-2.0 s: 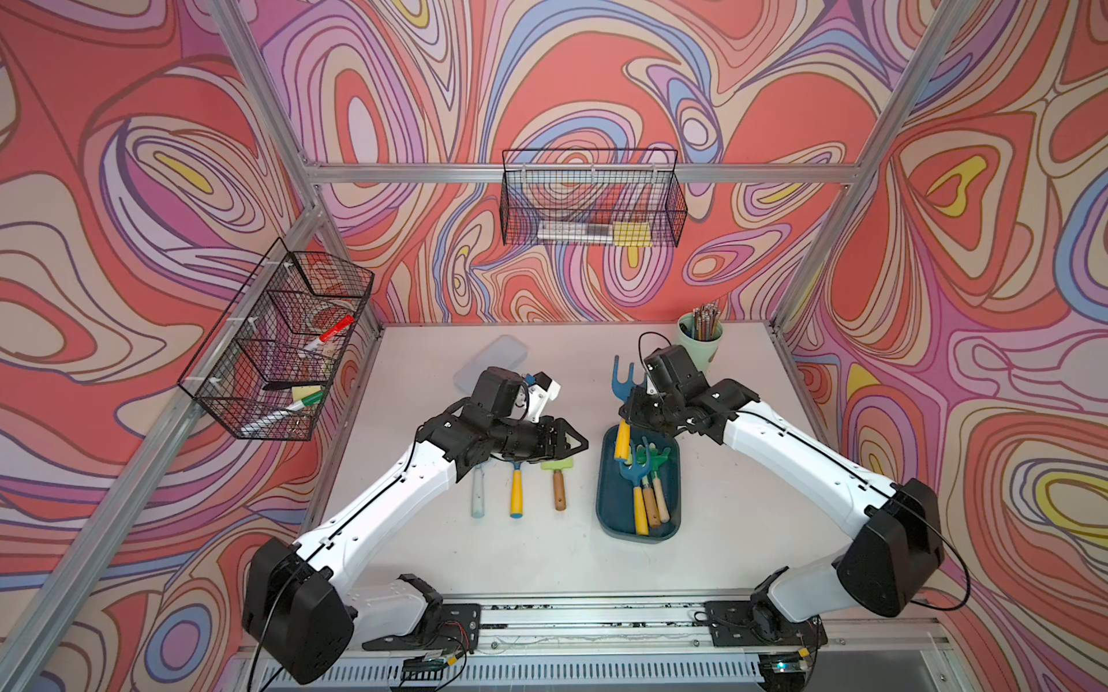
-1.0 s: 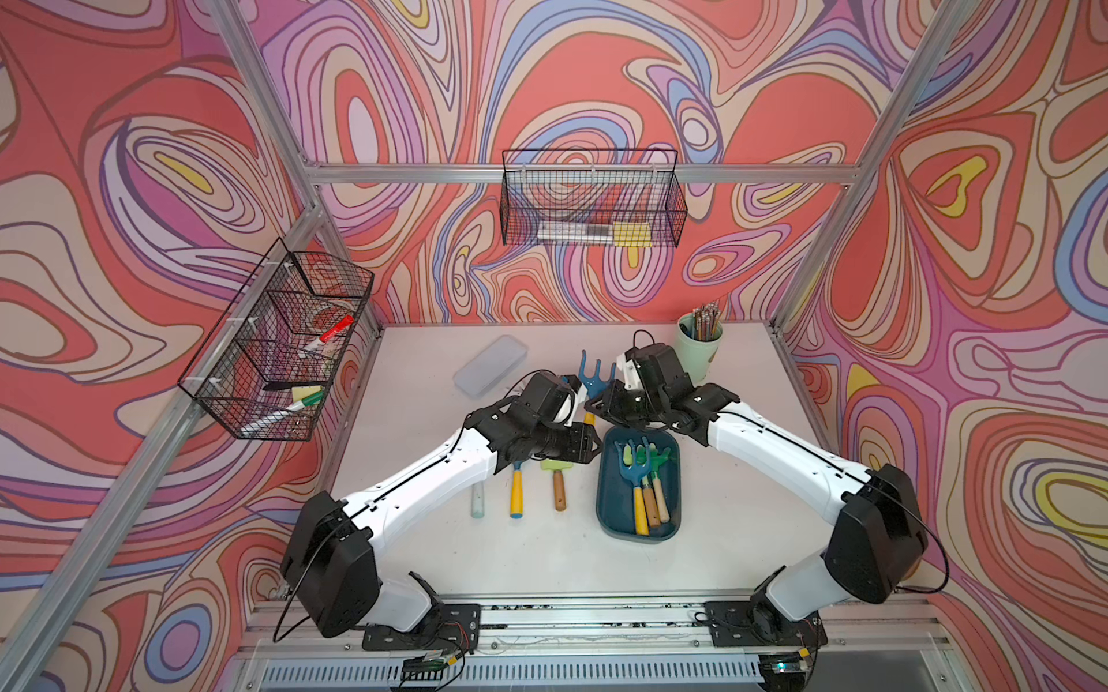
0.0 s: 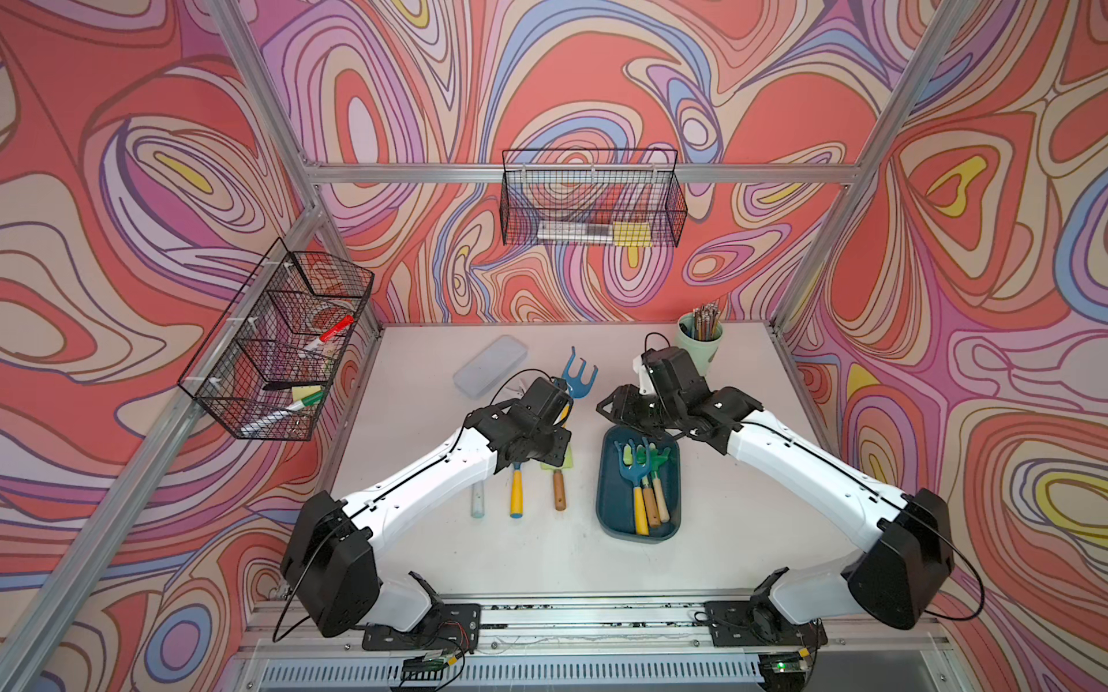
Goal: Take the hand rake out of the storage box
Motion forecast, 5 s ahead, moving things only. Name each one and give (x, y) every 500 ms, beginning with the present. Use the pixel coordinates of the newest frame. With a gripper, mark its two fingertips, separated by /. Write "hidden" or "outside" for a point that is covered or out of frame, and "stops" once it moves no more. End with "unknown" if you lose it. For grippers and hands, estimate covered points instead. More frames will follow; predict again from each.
blue hand rake with yellow handle: (570, 389) (559, 379) (551, 380) (550, 382) (552, 382) (559, 382) (561, 391) (559, 393) (554, 394) (543, 393) (493, 402)
robot's left gripper: (550, 441)/(561, 445) (527, 421)/(537, 427) (522, 411)/(531, 418) (516, 406)/(525, 413) (520, 403)/(526, 409) (533, 406)/(548, 421) (527, 425)/(550, 439) (538, 437)/(558, 446) (542, 437)/(557, 443) (539, 435)/(549, 438) (471, 438)/(482, 438)
robot's right gripper: (598, 408)/(615, 417) (584, 346)/(600, 359) (563, 353)/(579, 366) (566, 348)/(579, 361) (574, 359)/(576, 362) (577, 371)/(579, 373) (580, 373)/(582, 375) (571, 380)/(573, 381) (567, 380)/(568, 381) (561, 378)/(576, 387) (572, 375)/(593, 383)

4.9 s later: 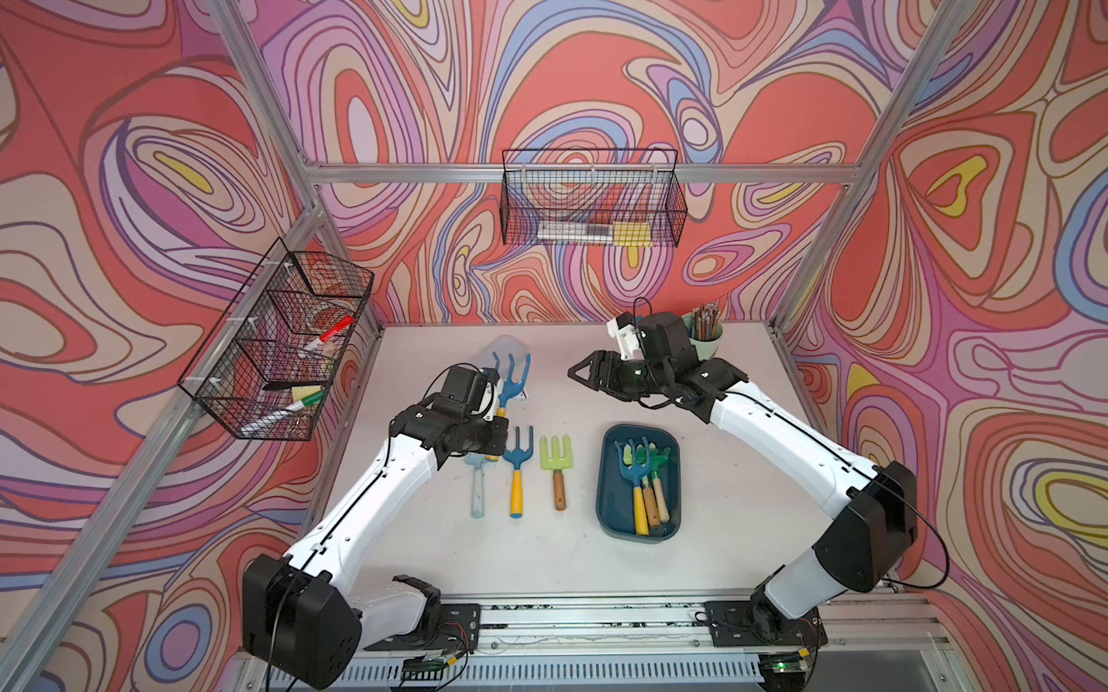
blue hand rake with yellow handle: (505, 393) (441, 441) (438, 450) (436, 458) (431, 464) stops
robot's left gripper: (494, 435)/(505, 436) (433, 470)/(445, 468) (425, 475)/(436, 477) (421, 478)/(432, 481) (414, 484)/(425, 488) (413, 490)/(424, 495) (414, 492)/(428, 499) (426, 474)/(440, 479) stops
robot's right gripper: (570, 373)/(591, 382) (569, 376)/(589, 383) (565, 379)/(584, 387) (561, 377)/(579, 385) (555, 371)/(573, 378) (553, 373)/(571, 380) stops

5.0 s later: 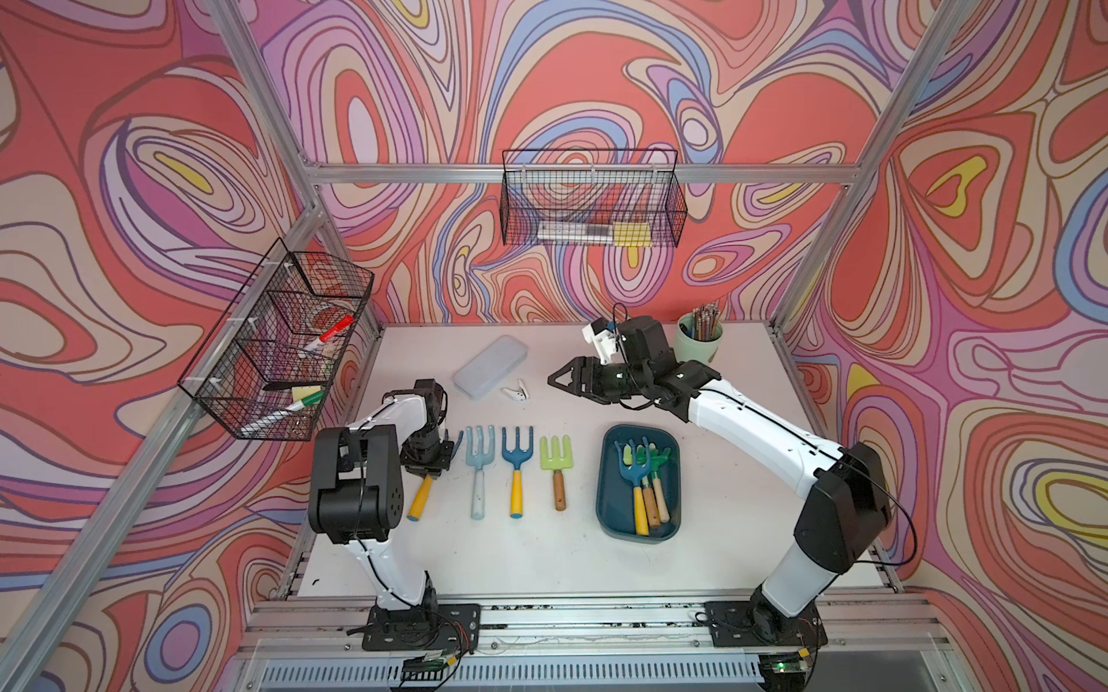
blue hand rake with yellow handle: (637, 490) (637, 490) (637, 490) (637, 490) (637, 490) (637, 490) (637, 490) (640, 486) (646, 480) (651, 474) (682, 407)
robot's left gripper: (426, 477)/(436, 477) (429, 475)/(439, 475) (429, 475)/(443, 473) (425, 446)/(439, 444) (463, 408)/(478, 408) (446, 390)/(491, 386) (411, 394)/(459, 390) (419, 403)/(466, 396) (468, 415)/(515, 418) (517, 454)/(562, 460) (558, 482)/(591, 488)
robot's right gripper: (550, 381)/(568, 388) (550, 383)/(568, 390) (550, 383)/(568, 391) (548, 391)/(568, 398) (595, 418)/(623, 422) (621, 473)/(649, 475) (624, 488)/(643, 488) (627, 492)/(642, 492) (640, 495)/(649, 495) (648, 469)/(658, 470) (679, 403)/(690, 405)

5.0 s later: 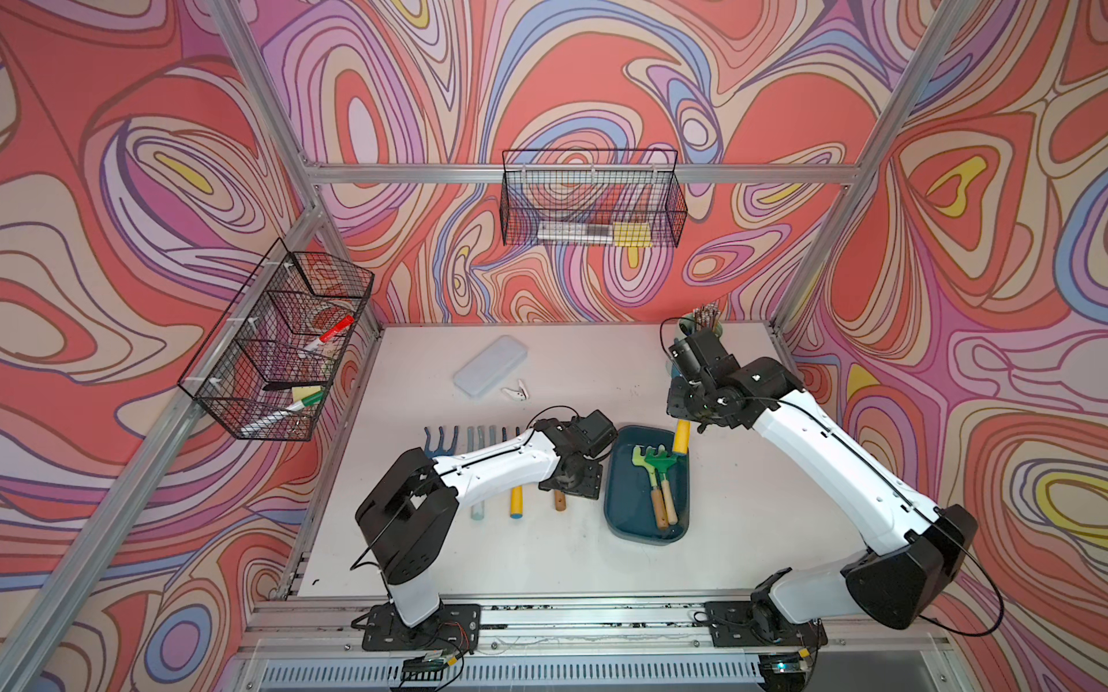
blue hand rake with yellow handle: (682, 407) (687, 401) (694, 399) (687, 409) (679, 421) (642, 457) (611, 481) (597, 480) (590, 470) stops
dark teal storage box: (648, 484) (649, 484) (655, 485) (650, 465) (625, 413) (603, 390) (591, 377) stops
light green rake with wooden handle: (653, 486) (654, 486) (660, 486) (654, 465) (626, 413) (604, 389) (591, 379) stops
dark green rake with wooden handle: (665, 484) (667, 484) (672, 484) (664, 463) (634, 410) (613, 385) (599, 374) stops
robot's left gripper: (558, 482)/(591, 488) (596, 489)/(630, 498) (613, 486)/(632, 490) (623, 480)/(627, 481) (593, 415)/(596, 415) (572, 401)/(575, 400) (560, 385)/(563, 384) stops
robot's right gripper: (679, 403)/(690, 405) (683, 401)/(694, 403) (687, 396)/(697, 398) (688, 407)/(698, 409) (682, 423)/(692, 425) (634, 464)/(643, 465) (607, 490)/(616, 491) (592, 488)/(600, 490) (584, 477)/(594, 479) stops

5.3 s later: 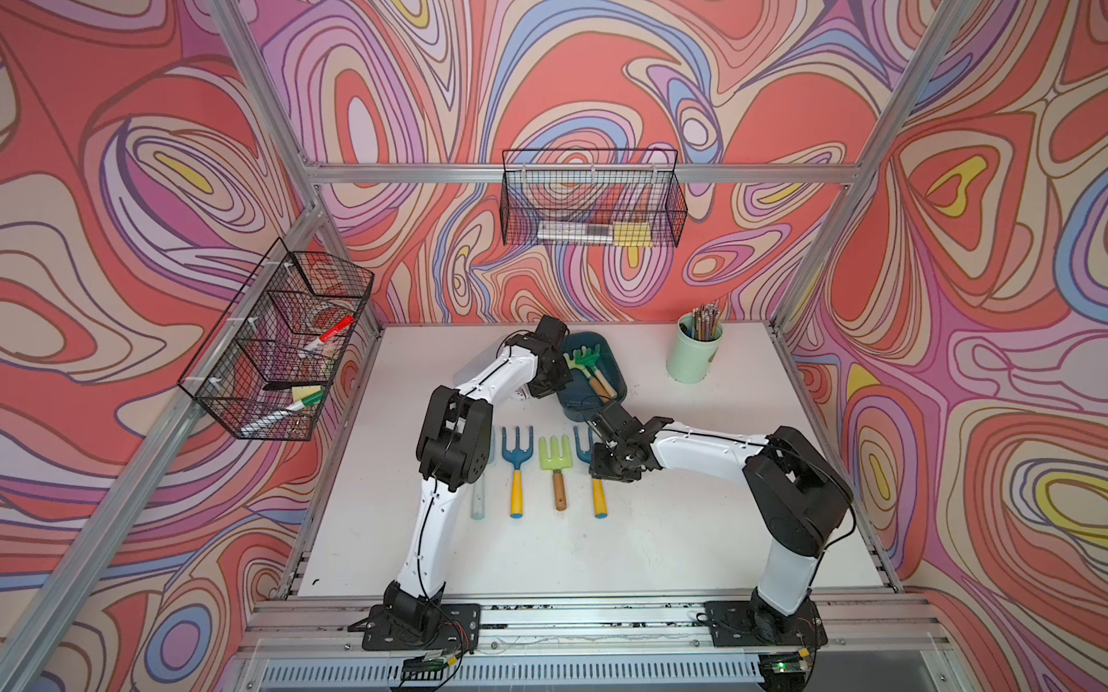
robot's right gripper: (592, 471)/(610, 473) (613, 402)/(633, 404) (609, 468)/(630, 468) (600, 479)/(615, 480) (599, 479)/(609, 480) (594, 478)/(614, 480) (607, 389)/(629, 390) (602, 377)/(619, 373) (599, 379)/(613, 376) (597, 379)/(609, 377) (593, 388)/(604, 386)

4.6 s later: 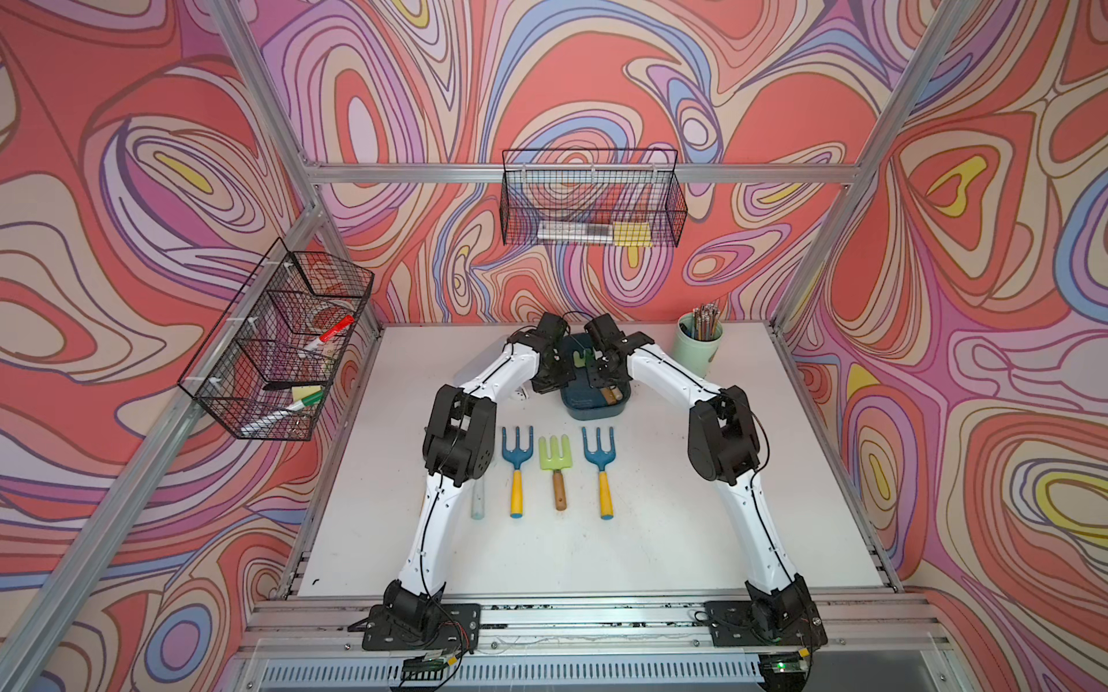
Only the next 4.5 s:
light green rake with wooden handle: (594, 377) (592, 379) (587, 375) (582, 365) (599, 344) (663, 407) (654, 465) (648, 470) stops
robot's right gripper: (596, 380)/(607, 378) (592, 388)/(603, 386) (585, 386)/(594, 387) (576, 370)/(583, 374) (594, 354)/(602, 357) (656, 417)/(667, 418) (651, 476)/(662, 476) (643, 476)/(654, 476) (637, 484)/(651, 484) (635, 483)/(658, 483)

